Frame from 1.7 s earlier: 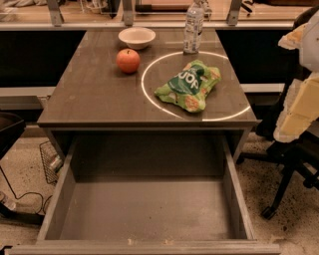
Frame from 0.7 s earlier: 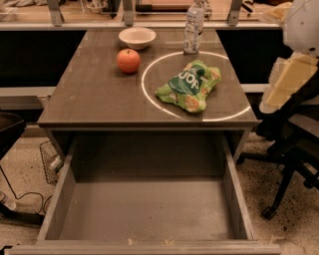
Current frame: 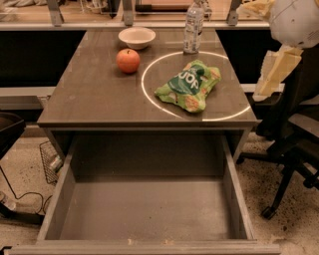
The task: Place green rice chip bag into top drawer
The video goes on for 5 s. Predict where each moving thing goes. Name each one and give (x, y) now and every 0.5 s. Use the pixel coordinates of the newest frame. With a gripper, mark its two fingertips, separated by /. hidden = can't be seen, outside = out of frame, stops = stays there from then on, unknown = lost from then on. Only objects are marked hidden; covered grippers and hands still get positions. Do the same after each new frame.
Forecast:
robot gripper: (239, 9)/(257, 98) (228, 10)/(243, 95) (213, 11)/(229, 90) (198, 14)/(219, 86) (188, 24)/(218, 88) (172, 39)/(210, 96) (160, 52)/(202, 104) (163, 62)/(206, 108) (171, 69)/(211, 107) (176, 73)/(210, 103) (181, 76)/(205, 99)

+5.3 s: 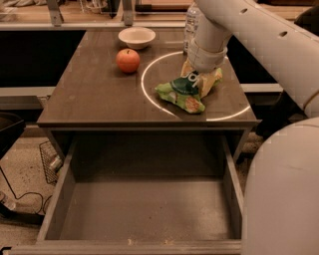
green rice chip bag: (189, 89) (196, 88) (203, 88) (211, 93) (221, 108) (194, 141) (168, 160) (163, 168) (171, 174) (177, 182) (179, 185)
robot gripper: (183, 78)/(201, 96) (191, 77)/(209, 96) (198, 75)/(216, 95) (206, 79)/(225, 100) (216, 91)/(237, 114) (194, 128)/(215, 150) (169, 152)/(189, 172) (164, 161)/(182, 178) (170, 166)/(188, 182) (173, 174)/(194, 189) (174, 178)/(196, 192)

